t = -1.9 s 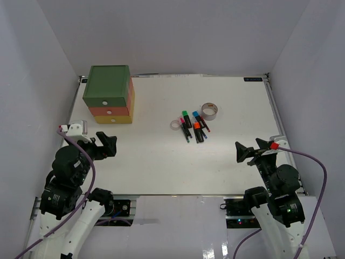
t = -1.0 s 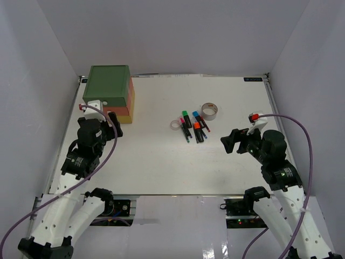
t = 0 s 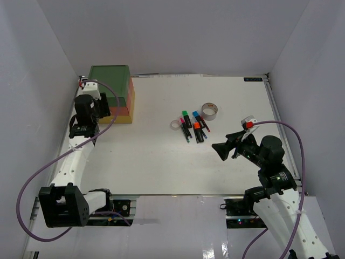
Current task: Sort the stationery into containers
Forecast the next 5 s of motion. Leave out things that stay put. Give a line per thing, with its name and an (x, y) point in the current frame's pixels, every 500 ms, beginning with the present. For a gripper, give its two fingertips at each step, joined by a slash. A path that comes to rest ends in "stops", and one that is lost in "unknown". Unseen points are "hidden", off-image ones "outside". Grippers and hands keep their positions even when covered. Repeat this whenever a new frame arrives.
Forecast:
green drawer: (106, 93) (106, 93) (106, 93) (106, 93) (106, 93) (106, 93) (106, 98) (105, 105) (105, 108) stops
robot's left gripper: (94, 105)/(107, 104) (99, 105)/(110, 104) (101, 102)/(110, 102) (102, 101)/(109, 101) (103, 103)/(110, 103) (104, 103)/(108, 103) (103, 108)/(107, 108) (102, 116)/(106, 116) (103, 122)/(107, 121) (102, 125)/(114, 123) (110, 121)/(126, 120)
robot's right gripper: (212, 144)/(225, 135) (211, 144)/(224, 135) (211, 145)/(224, 135) (211, 145)/(223, 136) (211, 146)/(223, 136) (210, 147)/(223, 136) (210, 147)/(223, 136) (210, 148)/(222, 137) (210, 149)/(222, 138) stops

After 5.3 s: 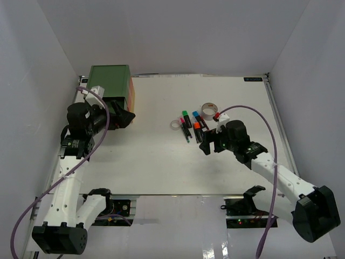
orange-capped highlighter: (198, 133) (198, 133) (198, 133) (199, 132) (195, 127) (183, 122) (184, 129) (183, 129) (154, 115) (115, 100) (108, 108)
robot's left gripper: (120, 115)/(134, 114) (143, 107)/(157, 108) (139, 111)/(154, 113) (139, 111)/(153, 113) (144, 113)/(157, 114) (168, 118)/(180, 118) (178, 118)/(183, 118) (179, 119)/(181, 119) (148, 98)/(151, 98) (97, 93)/(99, 91) (98, 101)/(100, 99)
robot's right gripper: (200, 146)/(214, 140) (199, 133)/(206, 131) (199, 135)/(204, 134) (198, 137)/(204, 136) (196, 130)/(200, 128) (183, 129)/(187, 126) (182, 134)/(186, 131) (180, 137)/(188, 129) (184, 139)/(197, 128) (187, 147)/(200, 137) (188, 149)/(200, 138)

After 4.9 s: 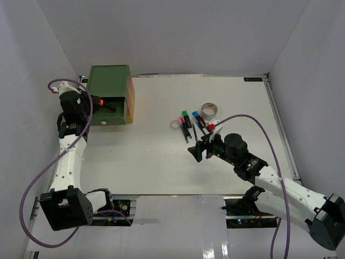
orange-capped highlighter: (107, 105) (110, 113) (110, 113) hidden hidden hidden hidden hidden hidden (110, 113) (110, 113)
pink-capped highlighter: (185, 127) (185, 127) (185, 127) (185, 127) (184, 126) (184, 125) (184, 124) (184, 123) (181, 126) (179, 128) (172, 126)
robot's left gripper: (97, 99)/(99, 97) (94, 106)/(103, 98) (89, 99)/(104, 90) (120, 103)/(136, 104) (127, 110)/(142, 112) (127, 109)/(142, 111) (128, 109)/(142, 112) (128, 110)/(142, 113) (136, 112)/(149, 114) (161, 113)/(172, 115) (169, 121)/(181, 118)
robot's right gripper: (188, 148)/(200, 138) (189, 149)/(202, 140) (186, 136)/(199, 129) (187, 133)/(194, 130) (186, 131)/(190, 129) (182, 131)/(187, 128) (184, 130)/(187, 128) (186, 127)/(188, 126) (182, 122)/(184, 121) (179, 132)/(180, 130) (180, 132)/(181, 130)

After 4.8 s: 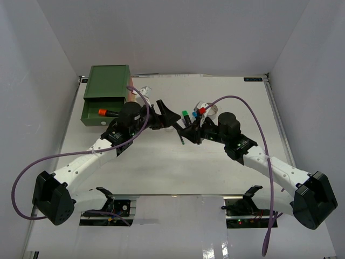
pink-capped highlighter: (178, 129) (160, 120) (142, 110) (124, 101) (115, 106) hidden hidden (113, 106) stops
robot's left gripper: (167, 118)/(180, 116) (174, 119)/(178, 118) (168, 115)/(172, 114) (115, 96)/(118, 93) (98, 99)/(102, 95) (95, 106)/(106, 95) (111, 98)/(127, 95) (128, 110)/(143, 114) stops
robot's right gripper: (180, 132)/(181, 130) (180, 132)/(182, 130) (178, 136)/(188, 123) (183, 138)/(194, 126) (184, 140)/(195, 128) (186, 138)/(198, 128) (186, 122)/(198, 117) (188, 123)/(194, 120) stops

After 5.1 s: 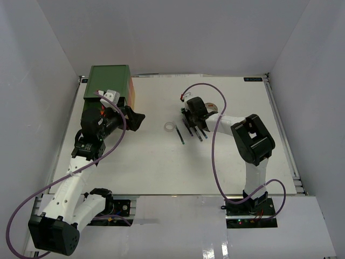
green-capped highlighter: (187, 117) (186, 117) (185, 118) (188, 129) (186, 132) (185, 132) (183, 131) (176, 122) (177, 128) (167, 122) (126, 100)
black pen: (197, 131) (197, 132) (198, 133) (201, 144) stops
robot's left gripper: (129, 110)/(144, 115) (130, 110)/(145, 115) (131, 111)/(145, 115) (131, 111)/(146, 116) (132, 111)/(146, 116) (132, 111)/(146, 116) (134, 112)/(147, 116) (154, 115)/(165, 114) (168, 121)/(175, 119) (171, 118)/(173, 117) (117, 94)/(119, 92)
robot's right gripper: (188, 122)/(192, 120) (189, 120)/(192, 118) (187, 123)/(190, 121) (189, 135)/(193, 132) (187, 136)/(192, 132) (185, 137)/(190, 133) (186, 136)/(190, 134) (177, 129)/(181, 125) (177, 133)/(180, 129) (175, 135)/(184, 125) (184, 134)/(199, 122)

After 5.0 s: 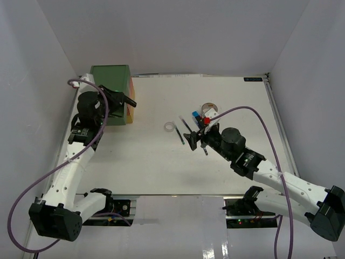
green-capped highlighter: (127, 100) (106, 103) (110, 112) (110, 112) hidden hidden hidden hidden hidden (110, 112) (110, 112)
blue-capped highlighter: (198, 120) (198, 120) (198, 120) (198, 120) (198, 120) (198, 120) (198, 119) (186, 115) (176, 118) (172, 126) (170, 124)
robot's left gripper: (120, 94)/(122, 93) (95, 98)/(97, 96) (92, 106)/(103, 95) (106, 98)/(121, 93) (126, 111)/(141, 113) (127, 109)/(141, 111) (128, 109)/(142, 112) (134, 111)/(147, 112) (153, 116)/(165, 114) (165, 118)/(171, 117) (168, 115)/(170, 115)
robot's right gripper: (184, 133)/(198, 122) (187, 138)/(202, 127) (191, 133)/(206, 125) (199, 122)/(210, 118) (200, 124)/(205, 122) (199, 123)/(203, 121) (197, 124)/(202, 122) (193, 121)/(197, 119) (172, 128)/(176, 124) (170, 129)/(174, 125) (167, 132)/(177, 122)

